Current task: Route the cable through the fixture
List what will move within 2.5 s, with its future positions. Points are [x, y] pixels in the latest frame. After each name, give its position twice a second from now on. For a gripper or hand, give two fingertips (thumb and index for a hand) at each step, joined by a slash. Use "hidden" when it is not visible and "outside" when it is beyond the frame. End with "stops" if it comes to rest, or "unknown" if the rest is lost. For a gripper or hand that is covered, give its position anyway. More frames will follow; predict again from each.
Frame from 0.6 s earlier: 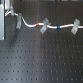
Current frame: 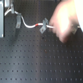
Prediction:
white cable with red and blue bands: [41, 24] [39, 25] [38, 26] stops
robot gripper: [13, 13]/[13, 11] [17, 8]/[17, 7] [18, 11]/[19, 9] [16, 13]/[17, 11] [16, 14]/[16, 12] [15, 13]/[15, 12]
human hand: [64, 42]/[57, 36] [75, 55]/[82, 63] [82, 79]/[79, 65] stops

